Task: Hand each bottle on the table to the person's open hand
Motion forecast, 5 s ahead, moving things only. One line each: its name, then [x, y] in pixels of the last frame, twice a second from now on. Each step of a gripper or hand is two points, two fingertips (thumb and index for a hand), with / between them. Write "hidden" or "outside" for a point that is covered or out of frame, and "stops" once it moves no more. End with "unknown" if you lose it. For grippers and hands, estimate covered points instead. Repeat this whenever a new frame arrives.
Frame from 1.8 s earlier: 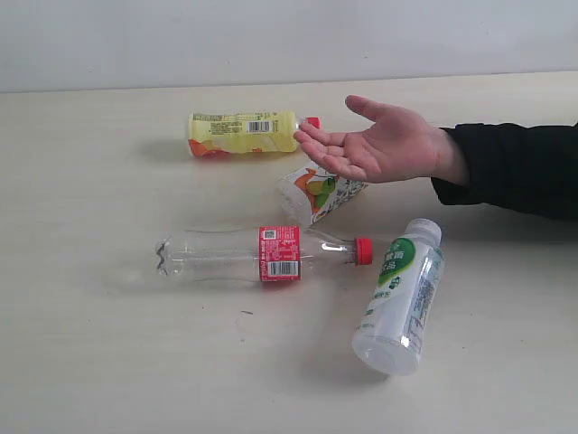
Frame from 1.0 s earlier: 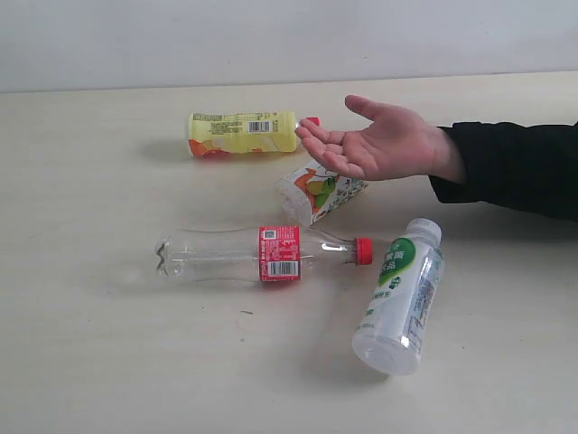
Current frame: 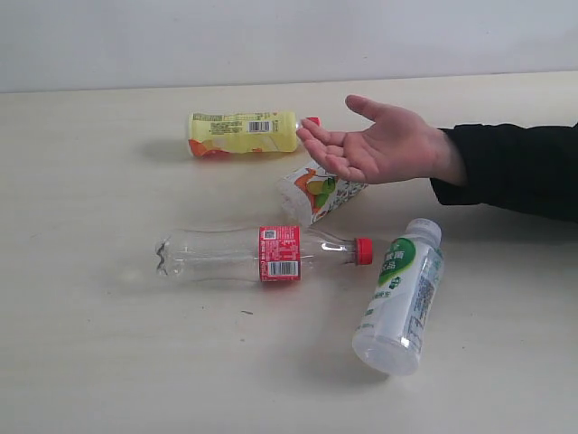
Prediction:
clear cola bottle with red label: [262, 254] [262, 254] [262, 254] [262, 254] [262, 254] [262, 254] [262, 254] [262, 254] [248, 259] [266, 209] [316, 127]
robot's left gripper: outside outside [16, 131]/[16, 131] [142, 110]/[148, 115] [185, 128]/[198, 194] [222, 179]/[225, 242] [229, 204]/[233, 265] [237, 215]/[241, 274] [230, 241]/[232, 274] [216, 210]/[218, 246] [290, 150]/[329, 156]

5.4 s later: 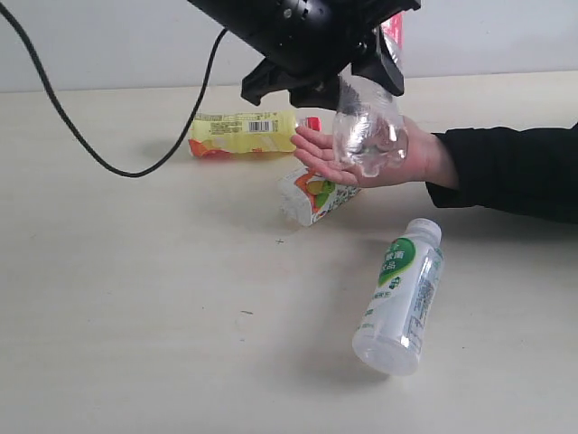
clear cola bottle with red label: [375, 83] [379, 108] [367, 115] [354, 122] [359, 126] [356, 125] hidden hidden hidden hidden hidden
person's hand: [347, 105]/[296, 128] [349, 106]/[298, 130] [350, 106]/[300, 130] [352, 107]/[303, 130] [354, 107]/[302, 130] [355, 107]/[310, 118] outside outside outside outside outside
robot's left gripper: [363, 99]/[406, 78] [380, 128]/[414, 103] [361, 135]/[393, 111] [350, 142]/[398, 106] [349, 134]/[403, 95] [340, 138]/[402, 106] [304, 124]/[359, 139] [249, 180]/[302, 215] [296, 257]/[353, 300] [386, 277]/[446, 317] [381, 261]/[434, 299]

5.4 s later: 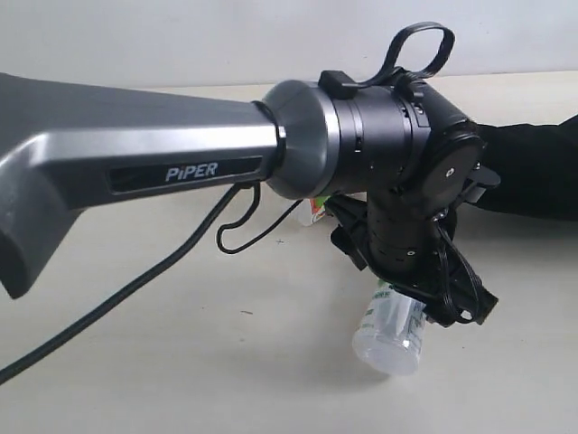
white bottle with green label: [401, 297] [407, 274] [414, 251] [404, 169] [377, 76] [336, 97] [340, 105] [343, 107] [342, 115] [337, 118] [336, 119]
robot's left gripper: [370, 256]/[436, 306] [367, 273]/[429, 321] [372, 273]/[419, 310] [398, 141]/[466, 169] [339, 64]/[408, 69] [321, 108]/[376, 103] [322, 113]/[373, 103] [330, 118]/[380, 104] [323, 128]/[377, 112] [318, 130]/[389, 109] [300, 111]/[380, 98]

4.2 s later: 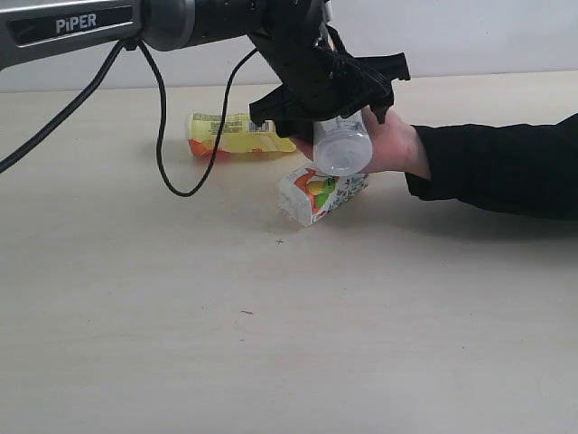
person's hand: [343, 105]/[290, 122] [345, 106]/[286, 119] [347, 107]/[290, 111] [348, 108]/[292, 106] outside outside outside [326, 107]/[271, 120] [324, 110]/[269, 122] stops
robot's left gripper: [321, 130]/[383, 111] [314, 126]/[388, 108] [283, 106]/[366, 99] [202, 86]/[243, 102] [201, 99]/[202, 100] [181, 151]/[182, 152] [161, 145]/[161, 146] [158, 154]/[158, 154] [158, 154]/[158, 154] [163, 138]/[164, 138] outside

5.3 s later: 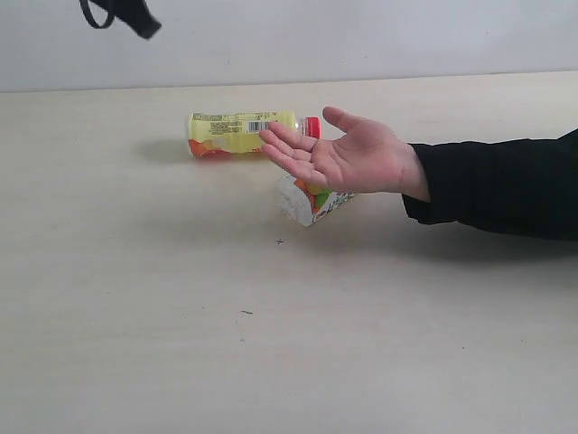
yellow bottle with red cap: [250, 133] [250, 133] [250, 133] [250, 133] [242, 107] [232, 75] [222, 43] [239, 28] [316, 64] [342, 121] [330, 151]
person's hand: [323, 112]/[269, 125] [323, 112]/[269, 126] [323, 113]/[269, 126] [323, 115]/[268, 129] [323, 117]/[268, 131] stops
robot's left gripper: outside [198, 44]/[199, 54] [223, 72]/[225, 118] [227, 100]/[229, 143] [230, 115]/[232, 155] [231, 119]/[232, 151] [204, 44]/[214, 80] [184, 0]/[221, 34] [320, 67]/[379, 75] [309, 140]/[369, 138] [309, 163]/[366, 160]

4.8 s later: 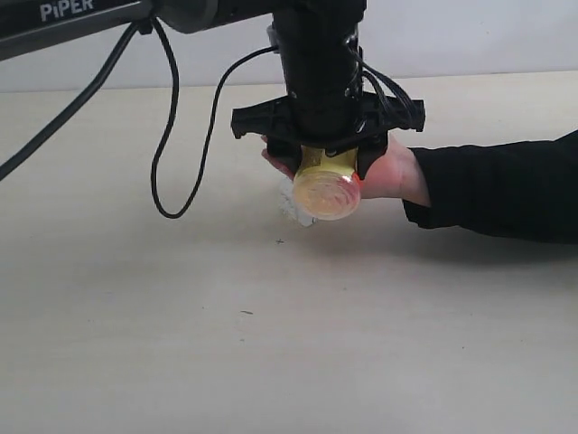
yellow bottle with red cap: [331, 156] [330, 145] [330, 147] [492, 91] hidden hidden hidden hidden hidden hidden hidden
person's hand: [325, 118]/[266, 135] [327, 118]/[268, 134] [334, 118]/[273, 133] [489, 69]/[436, 78] outside outside outside [338, 163]/[288, 179] [332, 156]/[285, 170] [331, 159]/[283, 174] [331, 161]/[278, 177]
robot's left gripper: [306, 163]/[364, 162] [309, 156]/[364, 150] [306, 149]/[381, 141] [276, 79]/[355, 88] [311, 122]/[311, 122] [237, 174]/[238, 174] [263, 253]/[264, 254] [184, 153]/[184, 154] [196, 8]/[197, 9] [262, 83]/[306, 101] [277, 100]/[324, 128]

